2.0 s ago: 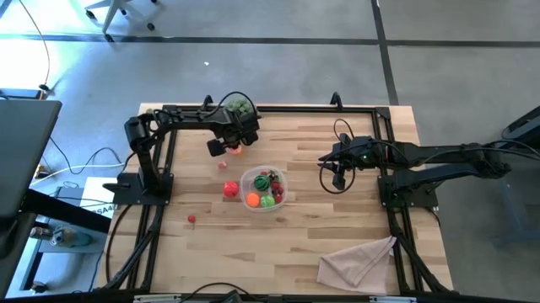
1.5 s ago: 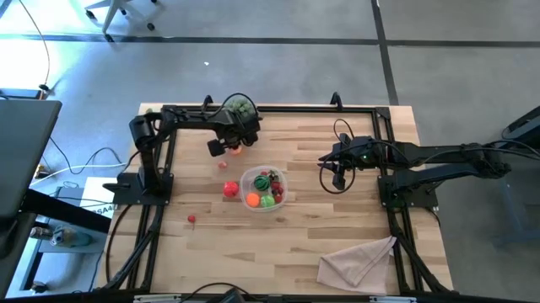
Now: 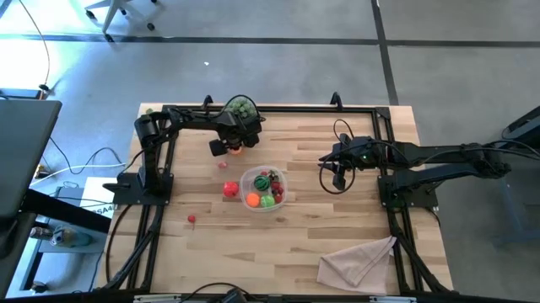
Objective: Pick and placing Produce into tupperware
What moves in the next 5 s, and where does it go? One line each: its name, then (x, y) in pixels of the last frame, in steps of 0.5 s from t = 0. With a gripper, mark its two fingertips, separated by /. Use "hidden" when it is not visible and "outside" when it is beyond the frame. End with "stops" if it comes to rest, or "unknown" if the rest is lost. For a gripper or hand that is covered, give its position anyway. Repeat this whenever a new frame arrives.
robot's left gripper: (227, 151)/(243, 146) (229, 150)/(240, 147) (229, 150)/(240, 147) (230, 150)/(240, 147) (231, 152)/(241, 149) (236, 154)/(248, 151) (243, 169)/(254, 169) (245, 179)/(255, 183) (246, 178)/(255, 186) stops

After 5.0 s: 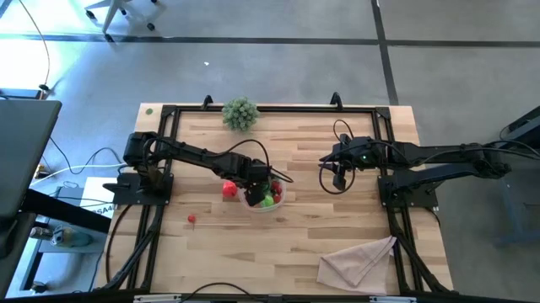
robot's left gripper: (248, 178)/(254, 189) (247, 177)/(254, 190) (245, 171)/(254, 182) (220, 160)/(237, 164) (215, 156)/(232, 157) (211, 159)/(230, 161) (212, 160)/(230, 163) (215, 164)/(228, 166) stops

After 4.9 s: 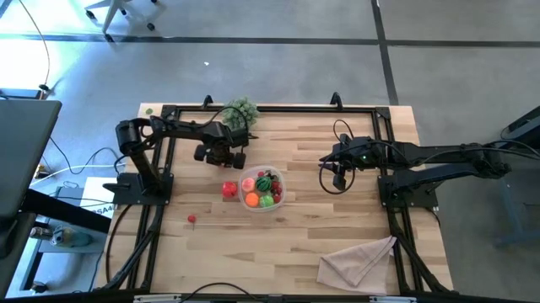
small pink toy fruit: (223, 164) (226, 161) hidden hidden hidden hidden hidden hidden hidden hidden (253, 190)
robot's left gripper: (219, 166)/(225, 167) (227, 160)/(233, 162) (247, 170)/(252, 173) (247, 187)/(252, 191) (249, 190)/(254, 194) (250, 189)/(255, 193) (250, 189)/(255, 193) (249, 188)/(255, 194) (247, 188)/(254, 193) (239, 183)/(247, 189) (219, 177)/(228, 181)

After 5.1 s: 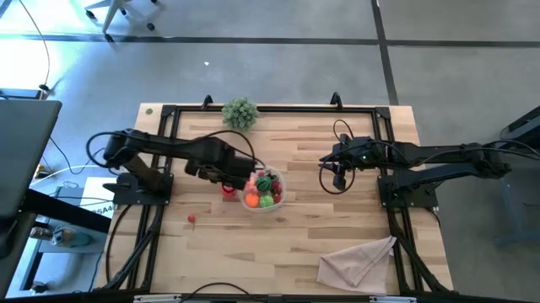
robot's left gripper: (214, 176)/(224, 179) (215, 182)/(226, 179) (217, 185)/(232, 179) (215, 187)/(233, 180) (215, 188)/(235, 183) (216, 192)/(237, 188) (219, 193)/(239, 191) stops

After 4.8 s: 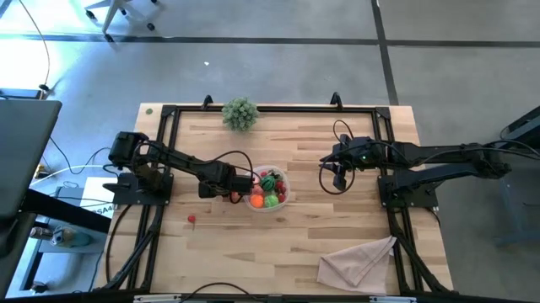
red toy pomegranate: (234, 193) (234, 193) (234, 193) (233, 192) (233, 192) (235, 187) (245, 184) (262, 188) (272, 191) stops
robot's left gripper: (220, 192)/(238, 191) (222, 192)/(236, 191) (222, 192)/(236, 191) (222, 192)/(236, 191) (222, 192)/(236, 191) (222, 190)/(236, 188) (240, 179)/(255, 179) (264, 186)/(278, 190) (271, 192)/(284, 196) (268, 191)/(283, 196) (265, 191)/(281, 197)

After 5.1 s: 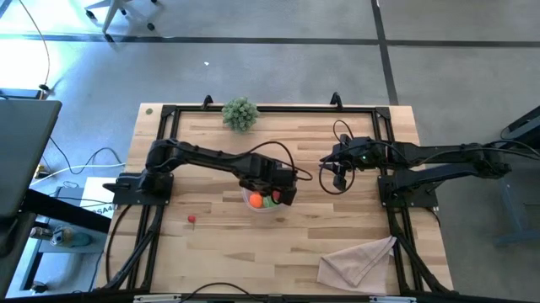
robot's left gripper: (263, 189)/(282, 197) (238, 187)/(261, 191) (209, 184)/(233, 183) (183, 207)/(205, 199) (174, 214)/(196, 208) (179, 220)/(200, 213) (180, 222)/(201, 215) (186, 222)/(199, 218) stops

